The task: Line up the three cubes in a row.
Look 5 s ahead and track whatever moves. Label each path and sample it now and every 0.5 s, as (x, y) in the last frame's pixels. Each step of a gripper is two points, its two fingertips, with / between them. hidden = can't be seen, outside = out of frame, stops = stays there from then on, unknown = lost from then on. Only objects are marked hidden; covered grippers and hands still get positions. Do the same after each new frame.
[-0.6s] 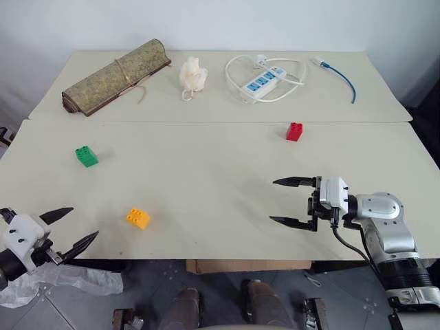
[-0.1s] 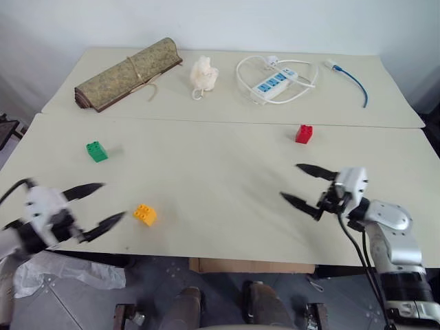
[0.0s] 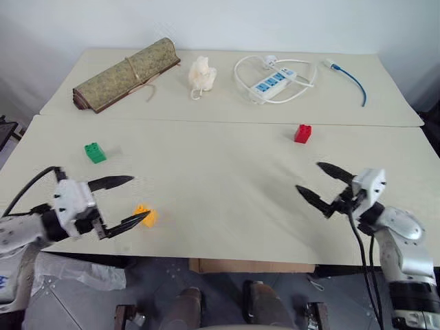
red cube: (302, 133) (295, 132) (288, 131) (270, 133) (236, 166) (236, 200) (237, 198) stops
green cube: (95, 153) (87, 156) (78, 160) (72, 163) (75, 161) (78, 160) (81, 159) (86, 157) (83, 158) (90, 154) (86, 156)
yellow cube: (144, 215) (138, 219) (132, 222) (127, 225) (130, 223) (133, 221) (135, 220) (138, 219) stops
left gripper: (135, 177)/(151, 210) (143, 173)/(160, 206) (151, 170)/(168, 202) (157, 167)/(175, 199) (153, 175)/(171, 204) (143, 179)/(162, 207) (108, 199)/(131, 223) (50, 244)/(80, 259) (16, 251)/(55, 252) (7, 233)/(43, 225) (41, 157)/(78, 148)
right gripper: (316, 163)/(295, 186) (307, 151)/(288, 167) (298, 139)/(281, 149) (278, 132)/(264, 138) (240, 161)/(232, 173) (237, 187)/(236, 209) (241, 178)/(242, 211) (252, 180)/(257, 218) (253, 178)/(259, 217) (255, 165)/(257, 207) (253, 155)/(251, 196)

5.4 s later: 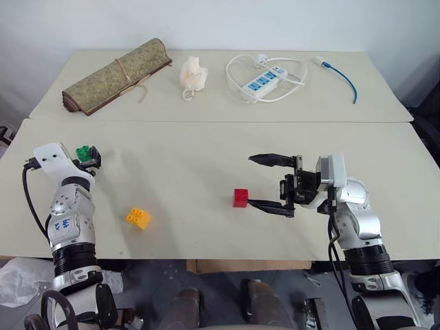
green cube: (86, 156) (85, 159) (162, 173) (203, 199) (203, 195) stops
yellow cube: (138, 219) (138, 219) (138, 219) (137, 219) (140, 217) (138, 218) (140, 216) (142, 216) (137, 207) (133, 197) (152, 193)
left gripper: (60, 151)/(94, 146) (73, 159)/(88, 155) (156, 161)/(158, 176) (203, 188)/(202, 202) (204, 184)/(203, 198) (197, 163)/(196, 195) (114, 204)/(132, 226) (72, 230)/(104, 246) (98, 212)/(121, 226) (123, 193)/(138, 206) (151, 184)/(158, 201)
right gripper: (248, 158)/(246, 201) (247, 159)/(245, 201) (281, 156)/(272, 194) (295, 175)/(286, 212) (292, 174)/(283, 211) (280, 174)/(276, 212) (256, 183)/(259, 226) (239, 188)/(247, 233) (247, 189)/(254, 233) (255, 190)/(261, 232) (266, 189)/(269, 229)

